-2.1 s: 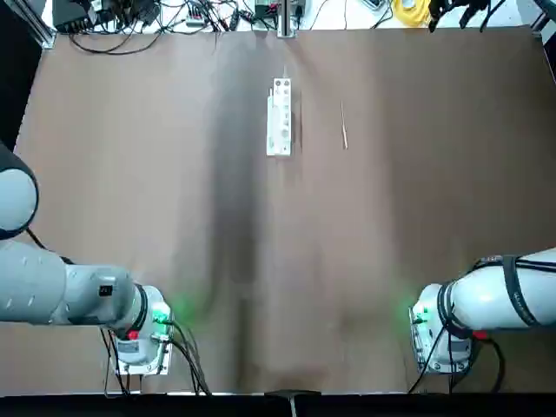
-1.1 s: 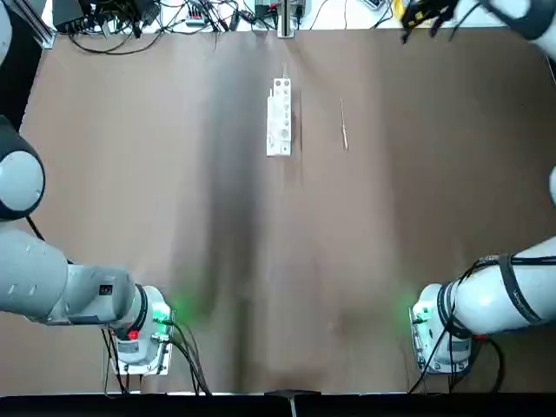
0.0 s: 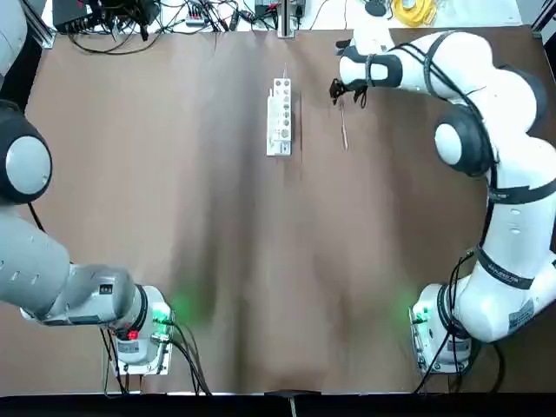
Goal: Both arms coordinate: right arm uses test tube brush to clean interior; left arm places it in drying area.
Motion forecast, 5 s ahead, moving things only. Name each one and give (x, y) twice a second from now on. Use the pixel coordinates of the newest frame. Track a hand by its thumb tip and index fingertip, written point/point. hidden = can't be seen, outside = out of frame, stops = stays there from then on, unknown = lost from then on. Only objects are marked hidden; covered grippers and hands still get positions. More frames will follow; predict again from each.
thin test tube brush: (344, 126) (344, 126) (344, 126) (341, 127) (344, 127) (346, 122) (339, 109) (326, 89) (308, 66) (297, 56) (290, 54)
left robot hand: (145, 39)/(145, 21) (149, 41)/(149, 23) (152, 43)/(154, 24) (152, 43)/(154, 24) (152, 43)/(154, 24) (154, 43)/(156, 24) (156, 43)/(158, 24) stops
right robot hand: (354, 102)/(334, 104) (350, 108)/(335, 110) (346, 114)/(335, 116) (340, 114)/(337, 112) (341, 115)/(339, 112) (338, 112)/(335, 109) (327, 99)/(324, 98) (315, 78)/(311, 77) (302, 52)/(298, 51) (293, 40)/(290, 38) (288, 36)/(285, 33)

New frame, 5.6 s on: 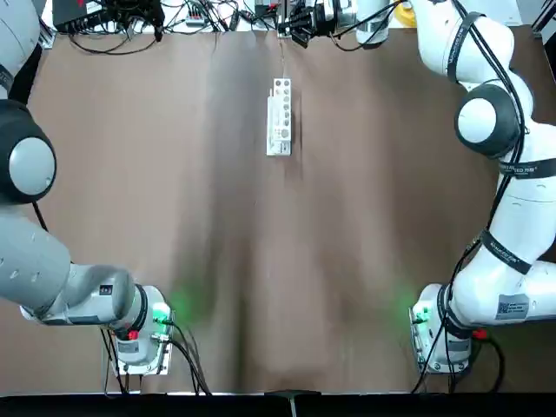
thin test tube brush: (282, 52) (283, 53) (285, 55) (284, 58) (283, 60) (284, 64) (284, 68) (285, 69) stops
right robot hand: (282, 31)/(279, 28) (283, 32)/(279, 28) (285, 34)/(281, 30) (284, 36)/(280, 33) (283, 39)/(280, 36) (284, 43)/(281, 40) (285, 48)/(281, 44) (287, 49)/(284, 46) stops

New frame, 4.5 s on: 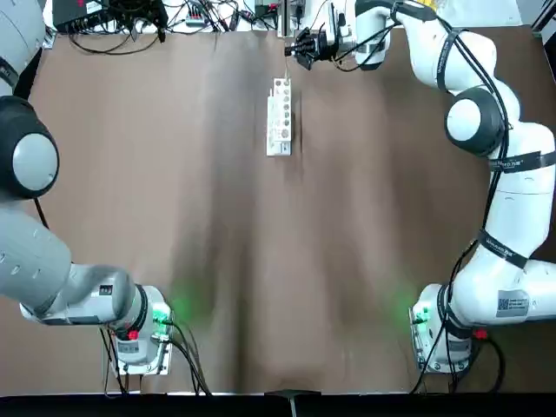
thin test tube brush: (287, 74) (287, 73) (287, 68) (287, 62) (286, 57) (289, 52) (313, 62) (337, 71) (341, 80) (346, 89) (345, 98)
left robot hand: (162, 42)/(164, 24) (168, 47)/(169, 29) (179, 47)/(177, 31) (193, 47)/(190, 32) (216, 61)/(214, 37) (243, 70)/(240, 45) (261, 82)/(259, 59) (277, 93)/(277, 72) (280, 90)/(280, 71) (283, 88)/(283, 69) (285, 86)/(285, 70)
right robot hand: (288, 54)/(285, 50) (288, 52)/(285, 48) (290, 48)/(287, 43) (291, 42)/(288, 38) (290, 36)/(287, 32) (294, 31)/(291, 28) (315, 42)/(311, 40) (334, 54)/(329, 52) (336, 62)/(332, 61) (339, 70)/(335, 69) (339, 79)/(336, 79)

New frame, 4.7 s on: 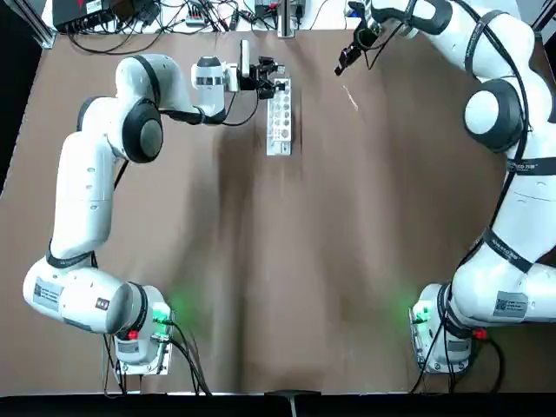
thin test tube brush: (347, 92) (343, 101) (339, 110) (335, 118) stops
clear glass test tube: (285, 80) (285, 81) (286, 82) (286, 83) (286, 83) (286, 83) (286, 80) (286, 72) (286, 60) (283, 53) (281, 51)
left robot hand: (284, 87)/(284, 69) (286, 86)/(285, 70) (288, 86)/(286, 72) (289, 85)/(288, 74) (289, 83)/(287, 74) (289, 82)/(286, 74) (289, 77)/(286, 70) (290, 63)/(286, 55) (289, 45)/(286, 38) (285, 35)/(282, 28) (282, 36)/(279, 29)
right robot hand: (340, 73)/(336, 72) (339, 83)/(336, 82) (338, 93)/(335, 93) (338, 101)/(335, 102) (355, 92)/(345, 89) (371, 84)/(355, 77) (390, 69)/(368, 60) (415, 37)/(390, 29) (437, 4)/(415, 3) (469, 12)/(435, 10) (480, 17)/(446, 15)

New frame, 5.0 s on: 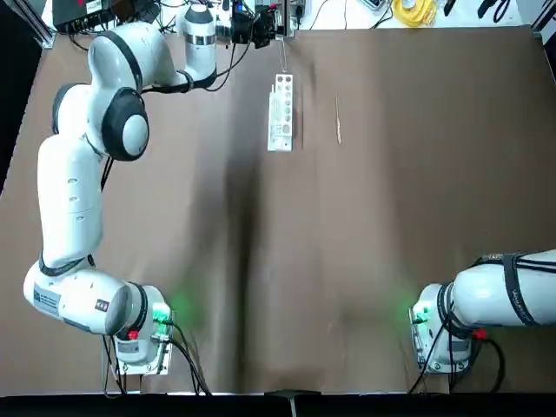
clear glass test tube: (281, 51) (277, 43) (275, 44) (273, 45) (271, 47) (270, 49) (270, 52) (271, 55) (272, 57) stops
left robot hand: (282, 36)/(279, 29) (273, 41)/(276, 32) (273, 47)/(275, 38) (274, 53)/(274, 44) (275, 58)/(274, 50) (274, 63)/(273, 55) (274, 67)/(273, 59) (274, 69)/(273, 61) (275, 71)/(274, 64) stops
right robot hand: (480, 17)/(446, 15) (498, 23)/(463, 25) (497, 24)/(463, 28) (494, 25)/(462, 30) stops

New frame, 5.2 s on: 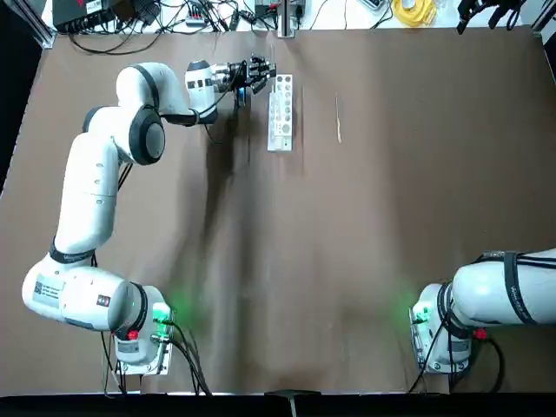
clear glass test tube: (273, 59) (273, 63) (274, 66) (274, 66) (273, 66) (272, 66) (272, 66) (272, 66) (272, 66) (271, 58) (269, 48)
left robot hand: (275, 74)/(275, 66) (275, 77)/(275, 69) (275, 79)/(275, 71) (275, 79)/(274, 71) (275, 79)/(274, 71) (275, 79)/(274, 71) (275, 79)/(274, 71) (275, 79)/(274, 71) (275, 79)/(274, 71) (274, 71)/(273, 64) (273, 63)/(272, 55)

